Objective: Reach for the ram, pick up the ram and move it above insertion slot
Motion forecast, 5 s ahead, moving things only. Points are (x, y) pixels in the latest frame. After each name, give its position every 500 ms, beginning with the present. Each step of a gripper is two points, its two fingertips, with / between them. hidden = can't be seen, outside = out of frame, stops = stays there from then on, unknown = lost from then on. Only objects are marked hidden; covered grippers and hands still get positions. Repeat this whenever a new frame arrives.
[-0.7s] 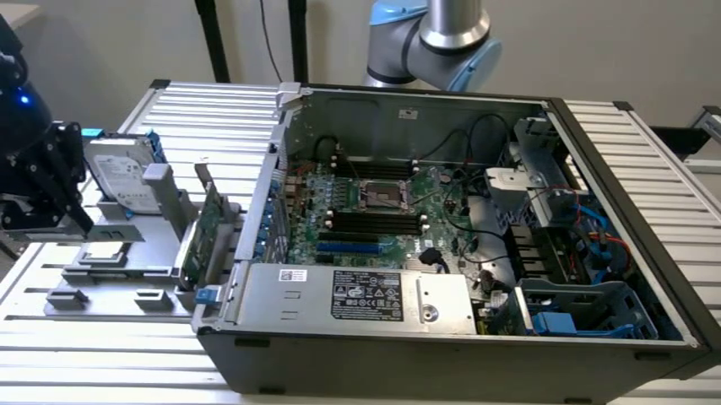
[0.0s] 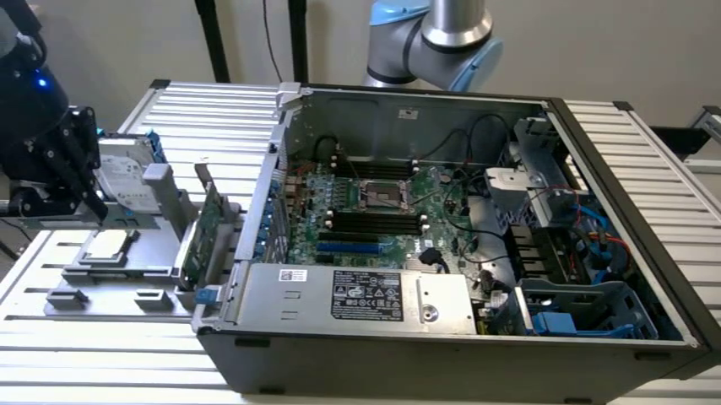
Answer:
green RAM stick: (80, 223) (97, 213) (113, 206) (128, 200) (137, 193) (149, 184) (162, 175) (178, 171) (203, 170) (226, 168) (249, 166)
gripper: (108, 217)/(107, 219) (124, 209)/(123, 211) (140, 203)/(140, 205) (156, 197)/(155, 198) (168, 188)/(167, 189) (180, 178)/(179, 180) (192, 169)/(191, 171) (209, 164)/(208, 166) (233, 163)/(233, 165) (258, 163)/(258, 165) (282, 162)/(282, 164)

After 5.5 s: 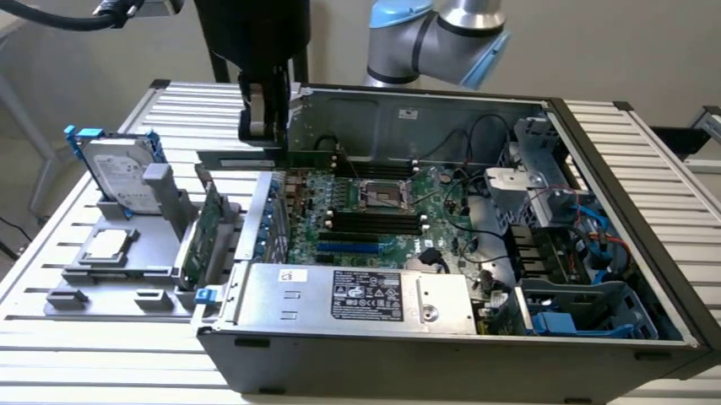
green RAM stick: (265, 160) (277, 154) (291, 146) (304, 137) (315, 130) (328, 124) (340, 118) (357, 119) (367, 120) (371, 121) (375, 121)
gripper: (298, 155)/(298, 157) (311, 147)/(311, 149) (322, 139)/(322, 141) (333, 132)/(333, 133) (343, 124)/(343, 126) (354, 118)/(354, 119) (367, 114)/(367, 115) (383, 114)/(383, 115) (393, 116)/(393, 117) (395, 118)/(395, 119) (399, 117)/(399, 119)

